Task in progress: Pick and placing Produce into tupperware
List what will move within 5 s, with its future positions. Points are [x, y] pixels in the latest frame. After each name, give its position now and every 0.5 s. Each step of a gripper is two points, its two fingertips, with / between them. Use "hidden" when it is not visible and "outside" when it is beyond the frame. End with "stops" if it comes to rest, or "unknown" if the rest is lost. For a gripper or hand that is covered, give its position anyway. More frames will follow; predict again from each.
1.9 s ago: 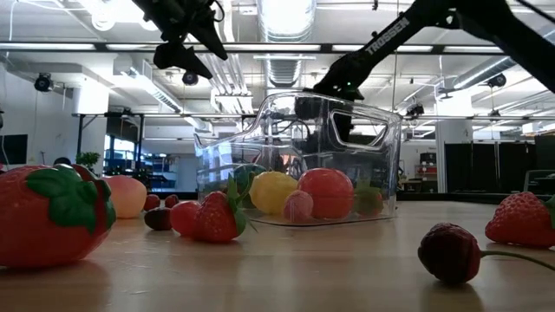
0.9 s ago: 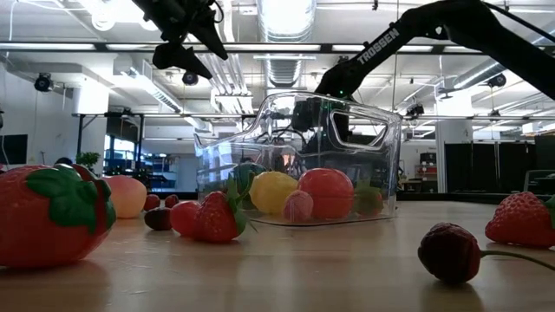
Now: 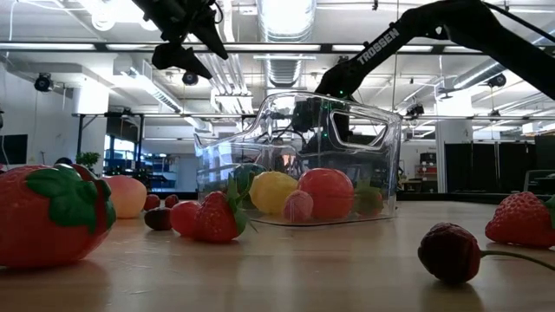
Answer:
red toy apple: hidden hidden hidden [319, 98] [315, 60] [314, 131] [323, 177] [326, 184] stops
robot's left gripper: [212, 76]/[226, 60] [212, 76]/[226, 59] [212, 76]/[227, 59] [212, 76]/[227, 59] [215, 77]/[229, 58] [188, 87]/[201, 67] [158, 117]/[171, 96] [130, 177]/[114, 172] [139, 196]/[116, 205] [156, 188]/[134, 193] [158, 194]/[133, 196]
robot's right gripper: [326, 195]/[343, 195] [325, 190]/[342, 190] [331, 190]/[347, 189] [327, 147]/[343, 150] [313, 46]/[324, 68] [310, 45]/[326, 70] [304, 45]/[326, 73] [307, 45]/[330, 65] [312, 49]/[332, 67] [324, 59]/[342, 72] [325, 60]/[343, 72]

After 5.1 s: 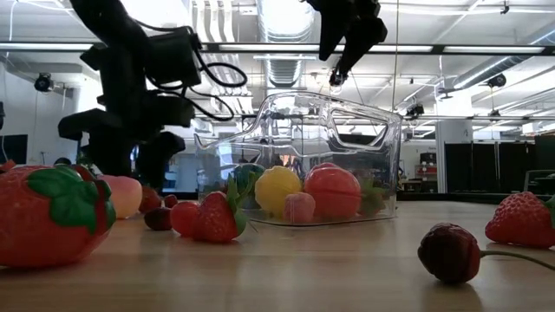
small strawberry: [146, 199] [134, 199] [139, 184] [186, 128] [242, 86] hidden hidden hidden hidden hidden hidden
robot's left gripper: [156, 199]/[131, 201] [144, 208]/[128, 210] [140, 202]/[128, 203] [209, 119]/[204, 118] [254, 104]/[253, 102] [252, 115]/[257, 110] [223, 113]/[234, 104] [191, 130]/[201, 124] [179, 134]/[188, 129] stops
robot's right gripper: [325, 60]/[343, 72] [326, 61]/[343, 73] [327, 61]/[343, 73] [325, 62]/[342, 72] [323, 64]/[344, 72] [332, 60]/[355, 67] [354, 71]/[379, 76] [356, 138]/[385, 143] [353, 175]/[386, 179] [356, 192]/[387, 192] [357, 197]/[388, 197]

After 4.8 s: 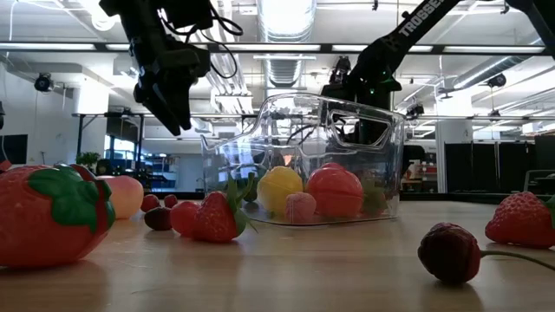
red grape: hidden hidden hidden hidden hidden hidden hidden [303, 106] [251, 206] stops
robot's left gripper: [179, 134]/[188, 129] [179, 134]/[189, 129] [180, 133]/[189, 129] [180, 133]/[190, 129] [180, 133]/[190, 129] [181, 133]/[190, 129] [182, 132]/[191, 130] [183, 132]/[192, 129] [178, 130]/[184, 120] [134, 141]/[153, 138] [146, 143]/[165, 144]
robot's right gripper: [358, 197]/[389, 197] [353, 197]/[384, 197] [359, 203]/[387, 203] [356, 201]/[376, 201] [366, 205]/[379, 205] [367, 204]/[375, 204] [329, 130]/[337, 135] [307, 77]/[319, 91] [309, 60]/[327, 83] [383, 7]/[402, 31] [394, 3]/[415, 26]

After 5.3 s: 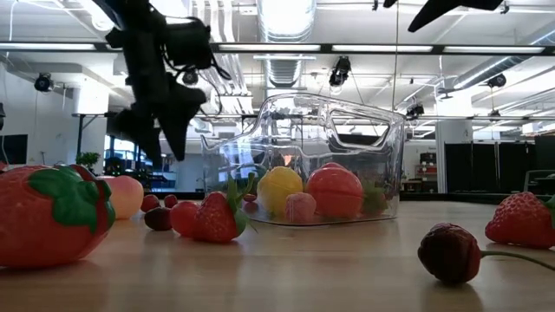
small red raspberry: [172, 202] [172, 202] [172, 202] [173, 202] [182, 201] [188, 201] [189, 201] [190, 201] hidden hidden [241, 49]
robot's left gripper: [161, 166]/[180, 161] [168, 188]/[167, 188] [171, 194]/[167, 196] [166, 200]/[161, 202] [172, 208]/[168, 210] [190, 199]/[188, 202] [192, 206]/[190, 209] [192, 207]/[190, 210] [189, 207]/[189, 208] [202, 136]/[203, 133] [243, 41]/[243, 33]
robot's right gripper: [387, 10]/[409, 31] [378, 27]/[400, 43] [375, 32]/[397, 47] [374, 32]/[397, 47] [372, 38]/[395, 52] [372, 46]/[396, 58] stops

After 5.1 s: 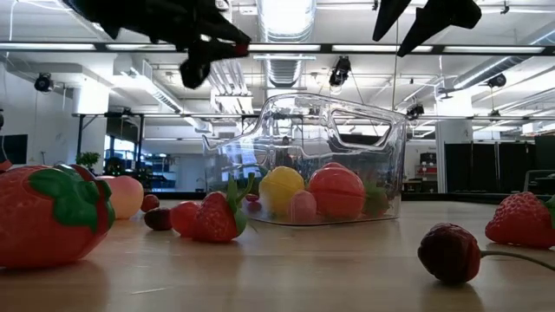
robot's left gripper: [250, 53]/[251, 45] [268, 110]/[275, 94] [266, 74]/[274, 39] [202, 98]/[215, 77] [194, 147]/[210, 136] [231, 175]/[248, 161] [230, 185]/[250, 174] [239, 191]/[258, 179] [236, 203]/[257, 194] [237, 204]/[250, 199] [237, 205]/[250, 202]
robot's right gripper: [376, 42]/[398, 56] [377, 37]/[399, 52] [378, 50]/[402, 63] [323, 62]/[344, 77] [314, 84]/[335, 96] [342, 95]/[363, 103] [369, 100]/[390, 104] [373, 103]/[392, 106] [377, 105]/[395, 106] [381, 110]/[399, 109] [383, 112]/[400, 110]

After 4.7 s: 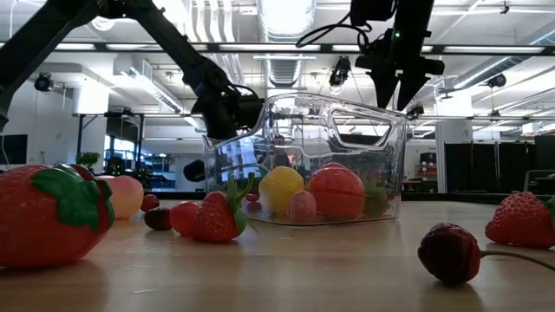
red toy tomato: [336, 192] [336, 192] [336, 192] [337, 192] [337, 192] [337, 192] [337, 192] [339, 192] [348, 193] stops
pink lychee: [302, 207] [302, 207] [302, 207] [302, 207] [304, 207] [304, 207] [304, 207] [306, 207] [316, 208] [322, 208] [322, 208]
robot's left gripper: [238, 204]/[250, 200] [236, 206]/[248, 202] [235, 206]/[248, 203] [238, 204]/[247, 202] [252, 190]/[259, 188] [288, 117]/[291, 114] [302, 114]/[305, 108] [277, 149]/[284, 142] [262, 159]/[280, 141] [262, 90]/[274, 69] [237, 21]/outside
robot's right gripper: [382, 111]/[399, 110] [383, 111]/[399, 109] [384, 112]/[400, 110] [384, 112]/[400, 109] [384, 112]/[400, 109] [384, 112]/[400, 109] [384, 113]/[396, 112] [386, 115]/[395, 117] [400, 123]/[401, 129] [413, 162]/[405, 168] [402, 175]/[391, 184]

